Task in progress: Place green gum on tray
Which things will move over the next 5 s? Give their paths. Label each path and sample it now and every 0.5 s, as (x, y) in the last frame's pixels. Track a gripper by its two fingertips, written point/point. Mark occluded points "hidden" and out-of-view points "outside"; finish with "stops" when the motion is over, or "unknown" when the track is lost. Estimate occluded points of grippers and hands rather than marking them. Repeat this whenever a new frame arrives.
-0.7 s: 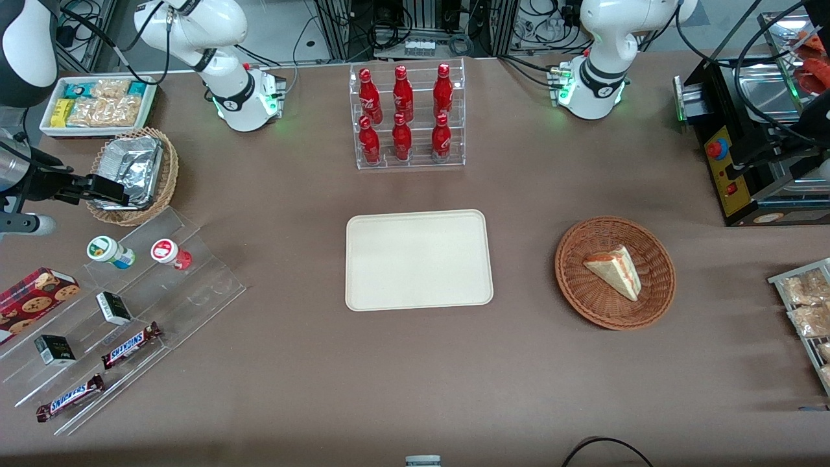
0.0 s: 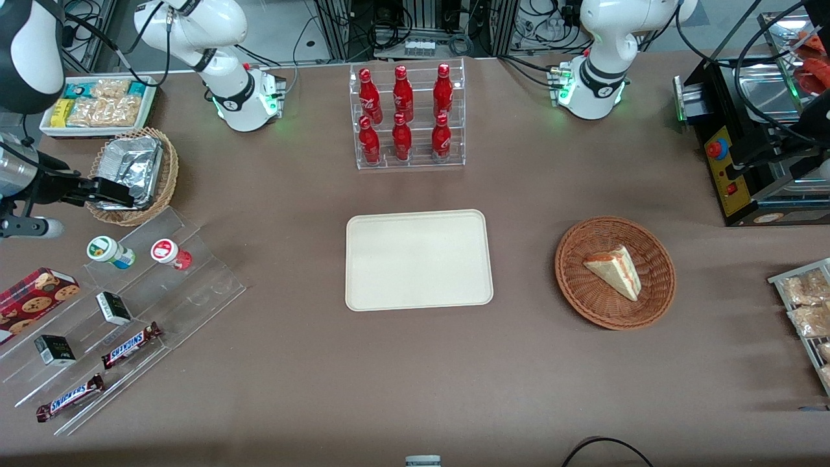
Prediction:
green-lidded white gum bottle: (110, 252) (110, 252) (110, 252) (110, 252) (110, 252) (110, 252) (109, 252) (119, 257) (217, 259) (270, 254) hidden
black two-finger gripper: (132, 202)/(128, 191) (121, 210)/(117, 196) (111, 217)/(106, 202) (107, 227)/(102, 210) (117, 231)/(112, 215) (120, 235)/(115, 220) (117, 240)/(113, 225) (126, 244)/(122, 228) (226, 246)/(221, 229) (321, 241)/(319, 225) (395, 242)/(396, 226)

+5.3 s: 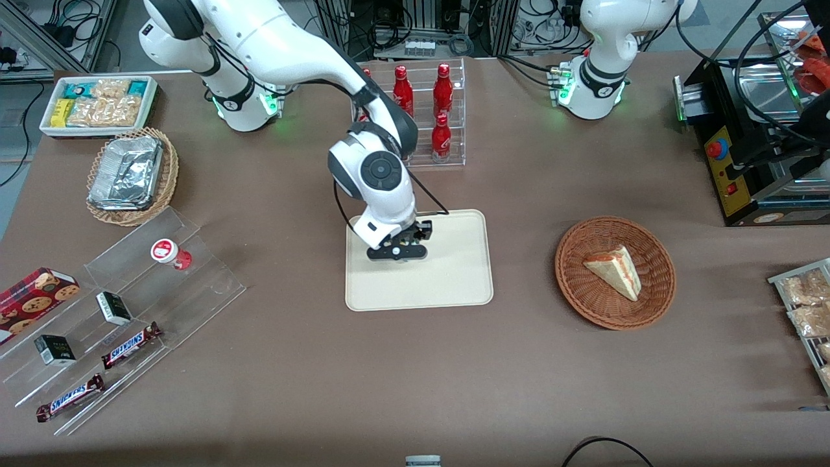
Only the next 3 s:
black two-finger gripper: (427, 244)/(429, 227) (429, 251)/(431, 235) (429, 250)/(431, 234) (428, 247)/(430, 229) (427, 243)/(428, 224) (364, 244)/(364, 226) (292, 246)/(290, 229)

